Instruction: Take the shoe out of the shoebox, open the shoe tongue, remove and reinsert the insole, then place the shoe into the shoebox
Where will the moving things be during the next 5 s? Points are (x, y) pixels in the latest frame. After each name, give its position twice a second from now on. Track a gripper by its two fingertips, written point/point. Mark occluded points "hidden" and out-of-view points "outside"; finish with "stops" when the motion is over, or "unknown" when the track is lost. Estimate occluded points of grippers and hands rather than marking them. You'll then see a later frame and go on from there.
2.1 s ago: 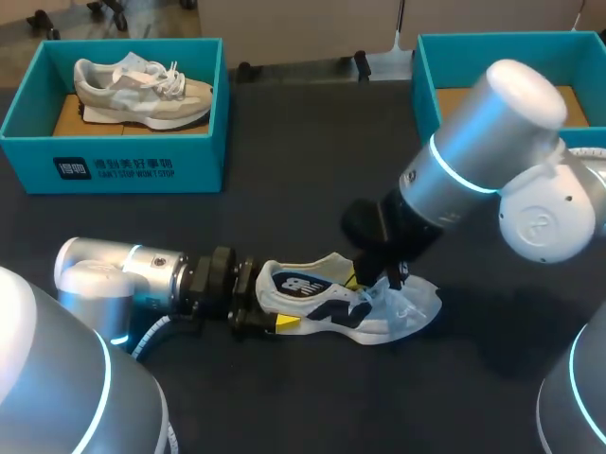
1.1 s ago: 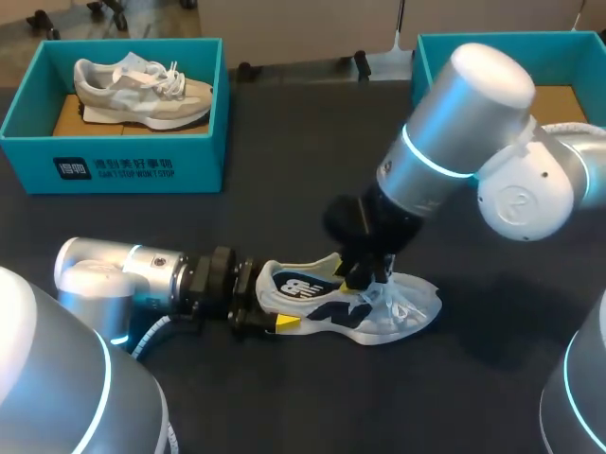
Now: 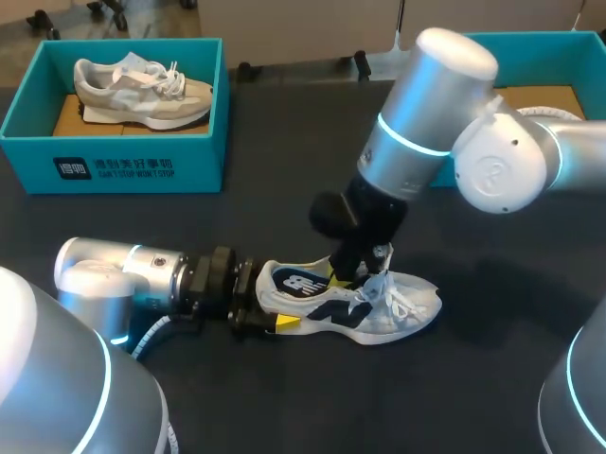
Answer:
black insole: (350, 301) (346, 301) (332, 295) (332, 292) (332, 292) (332, 292) (332, 292) (332, 291) (328, 287) (323, 282) (314, 277)
robot's right gripper: (332, 288)/(331, 287) (331, 286)/(330, 286) (311, 282)/(309, 278) (309, 274)/(303, 260) (320, 277)/(315, 263) (318, 276)/(316, 271) (320, 283)/(316, 267) (316, 287)/(312, 271) (308, 292)/(305, 279) (297, 278)/(296, 277) (288, 272)/(287, 271)

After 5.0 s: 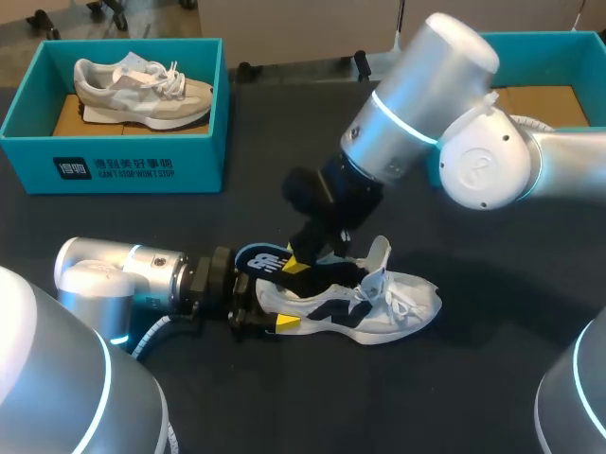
black insole: (314, 277) (303, 269) (293, 224) (288, 217) (300, 198) (310, 179) (351, 157) (394, 138) (415, 143) (431, 154) (443, 167)
robot's right gripper: (288, 272)/(287, 271) (279, 261)/(279, 260) (263, 216)/(263, 215) (260, 206)/(260, 205) (272, 182)/(272, 180) (286, 162)/(286, 160) (334, 136)/(334, 135) (382, 110)/(382, 108) (401, 108)/(401, 106) (422, 126)/(422, 124) (432, 137)/(431, 136)

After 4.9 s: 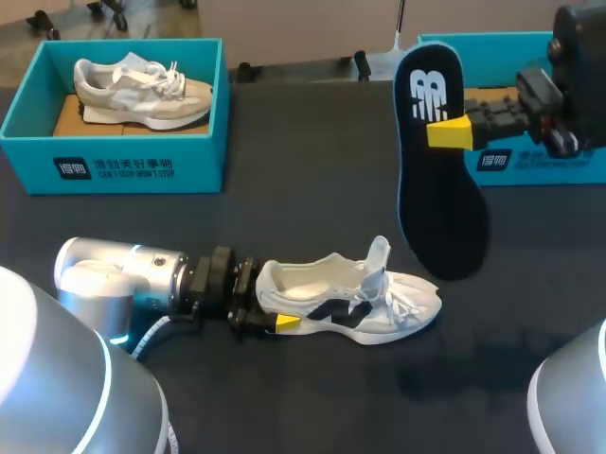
robot's left gripper: (306, 284)/(300, 319) (306, 284)/(300, 319) (304, 281)/(298, 321) (290, 281)/(285, 321) (272, 278)/(267, 318) (265, 276)/(260, 318) (256, 268)/(248, 309) (257, 264)/(250, 305) (261, 258)/(257, 301) (266, 258)/(262, 303) (284, 249)/(280, 295)

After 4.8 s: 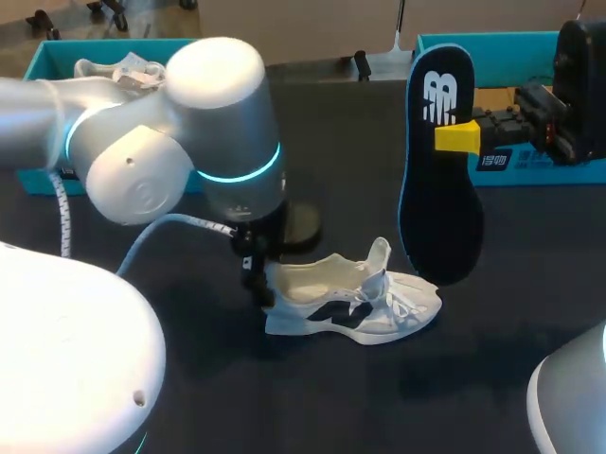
white sneaker with black logo: (347, 302) (347, 302) (347, 302) (348, 301) (348, 300) (350, 292) (334, 279) (316, 286) (302, 302) (306, 314) (319, 318)
robot's left gripper: (273, 260)/(269, 306) (295, 235)/(291, 281) (320, 241)/(320, 285) (324, 256)/(325, 284) (325, 269)/(325, 279) (332, 270)/(332, 273) (324, 243)/(322, 245) (317, 242)/(315, 244) (312, 267)/(309, 268) (319, 284)/(316, 284) (334, 291)/(331, 291)

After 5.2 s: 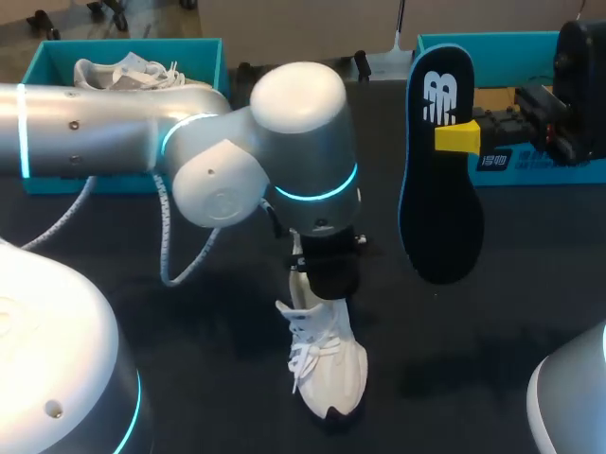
black insole: (440, 170) (440, 170) (440, 170) (440, 170) (440, 170) (441, 170) (442, 169) (441, 154) (441, 123) (442, 102) (439, 94)
robot's left gripper: (341, 291)/(338, 292) (353, 291)/(350, 291) (384, 263)/(343, 273) (382, 197)/(335, 223) (357, 166)/(319, 203) (356, 141)/(327, 178) (347, 114)/(333, 154) (332, 108)/(323, 148) (327, 107)/(319, 147) stops
robot's right gripper: (435, 140)/(434, 139) (435, 140)/(434, 139) (435, 140)/(434, 139) (435, 140)/(434, 139) (435, 140)/(434, 139) (435, 140)/(434, 139) (435, 140)/(434, 139) (438, 114)/(438, 114) (431, 91)/(431, 91) (429, 62)/(429, 62) (422, 55)/(421, 55)

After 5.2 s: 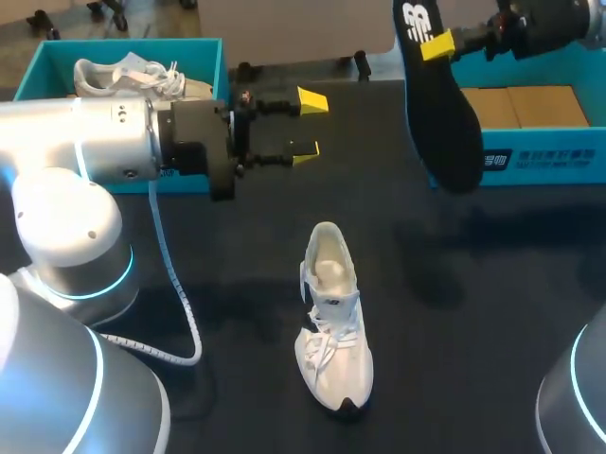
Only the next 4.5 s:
black insole: (437, 91) (437, 82) (393, 93) (390, 100) (383, 105) (383, 105) (383, 105) (384, 104) (385, 100) (385, 96)
robot's left gripper: (326, 107)/(318, 147) (326, 105)/(319, 145) (321, 94)/(321, 136) (328, 95)/(327, 137) (339, 98)/(336, 140) (362, 93)/(357, 134) (379, 86)/(375, 127) (380, 92)/(378, 112) (381, 92)/(380, 105) (383, 92)/(382, 99)
robot's right gripper: (422, 56)/(422, 57) (416, 49)/(416, 49) (379, 54)/(379, 55) (379, 60)/(379, 61) (371, 64)/(371, 65) stops

